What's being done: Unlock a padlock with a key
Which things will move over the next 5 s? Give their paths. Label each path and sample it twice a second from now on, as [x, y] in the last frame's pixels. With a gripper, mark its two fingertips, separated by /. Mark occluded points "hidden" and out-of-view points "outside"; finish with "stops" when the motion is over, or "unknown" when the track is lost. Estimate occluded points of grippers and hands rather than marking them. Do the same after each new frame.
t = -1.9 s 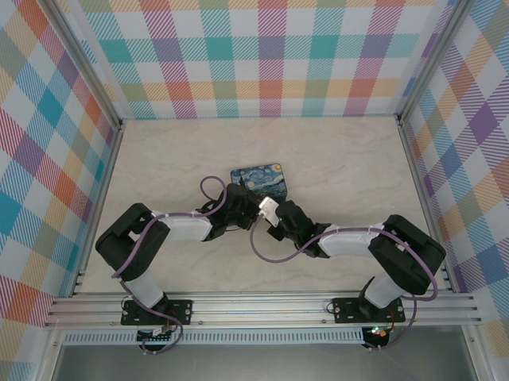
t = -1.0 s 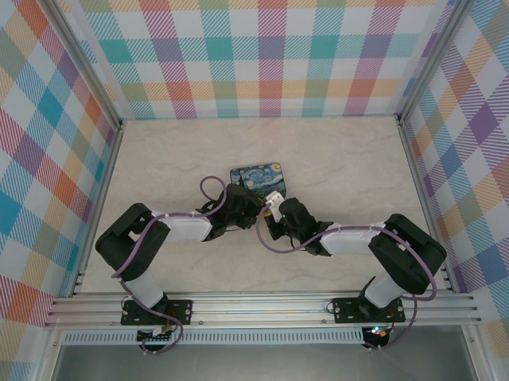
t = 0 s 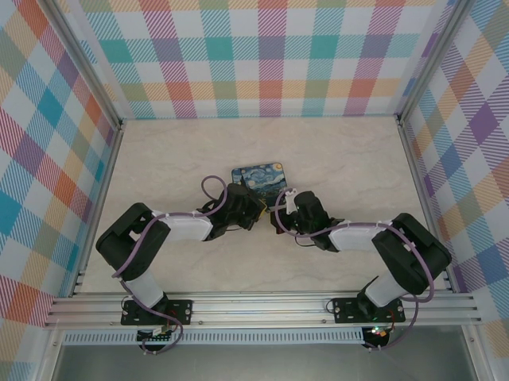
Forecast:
robot's left gripper: [266, 206]/[267, 206] [267, 207]/[267, 207] [266, 208]/[266, 208] [266, 208]/[266, 208] [265, 208]/[265, 208] [265, 207]/[265, 207] [261, 208]/[263, 204] [249, 214]/[255, 204] [220, 191]/[235, 174] [229, 174]/[252, 169] [232, 178]/[253, 175]
robot's right gripper: [272, 210]/[272, 210] [273, 210]/[280, 206] [268, 226]/[278, 214] [269, 214]/[276, 206] [270, 211]/[271, 211] [270, 209]/[270, 209] [268, 209]/[269, 208] [271, 208]/[271, 208] [276, 209]/[276, 209] stops

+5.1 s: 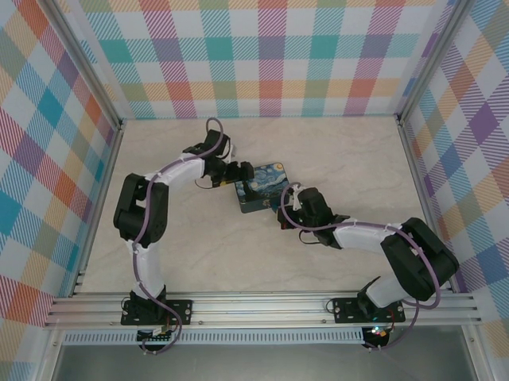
small blue padlock: [274, 206] [277, 206] [275, 208] [270, 212] [269, 213] stops
small silver key with ring: [280, 214] [283, 213] [280, 215] [268, 220] stops
robot's left gripper: [230, 179]/[251, 176] [219, 193]/[239, 187] [217, 196]/[237, 189] [213, 200]/[234, 192] stops
robot's right gripper: [280, 209]/[280, 209] [284, 209]/[284, 209] [284, 211]/[289, 212] [282, 209]/[296, 209] [269, 203]/[283, 203] [263, 200]/[275, 201] [260, 200]/[270, 201] [261, 200]/[269, 201] [261, 201]/[269, 203] [261, 203]/[267, 205] [264, 206]/[267, 207]

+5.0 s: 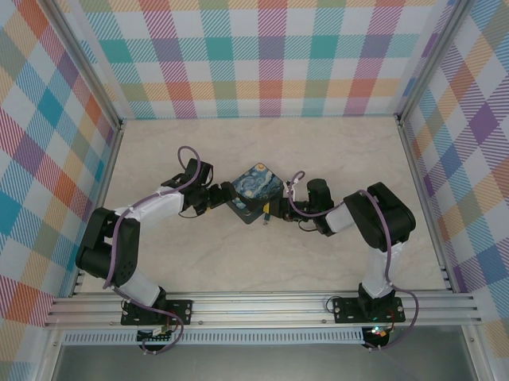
small blue padlock: [267, 215] [267, 217] [269, 213] [271, 209] [273, 209] [279, 223] [284, 237] [280, 241] [270, 238] stops
small silver key with ring: [266, 223] [266, 225] [267, 221] [268, 217] [270, 217] [277, 232] [284, 247] [281, 251] [271, 248] stops
robot's left gripper: [213, 203]/[234, 195] [212, 203]/[233, 195] [211, 203]/[232, 194] [211, 203]/[232, 195] [209, 203]/[231, 194] [204, 196]/[226, 188] [198, 184]/[222, 176] [181, 167]/[208, 160] [170, 170]/[198, 163] [159, 168]/[189, 160] [136, 178]/[167, 167]
robot's right gripper: [264, 206]/[267, 207] [266, 207]/[267, 208] [270, 207]/[270, 207] [275, 200]/[275, 201] [280, 196]/[280, 196] [293, 201]/[293, 201] [292, 228]/[293, 228] [278, 236]/[278, 236] [269, 231]/[269, 231] [268, 221]/[277, 221] [303, 190]/[322, 190]

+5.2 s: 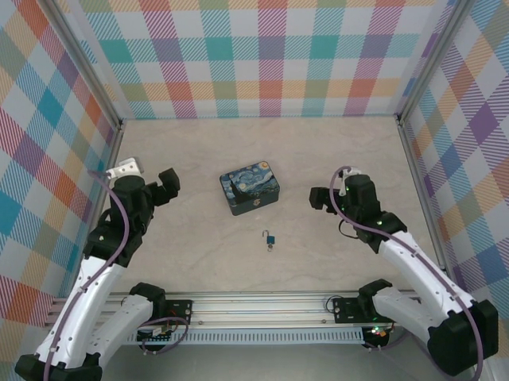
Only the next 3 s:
robot's left gripper: [134, 181]/[165, 171] [141, 183]/[173, 176] [146, 183]/[178, 179] [146, 182]/[178, 179] [151, 188]/[182, 184] [153, 200]/[182, 197] [166, 192]/[194, 193]
robot's right gripper: [317, 188]/[345, 189] [343, 193]/[373, 195] [341, 196]/[370, 197] [332, 191]/[359, 188] [340, 178]/[366, 177] stops

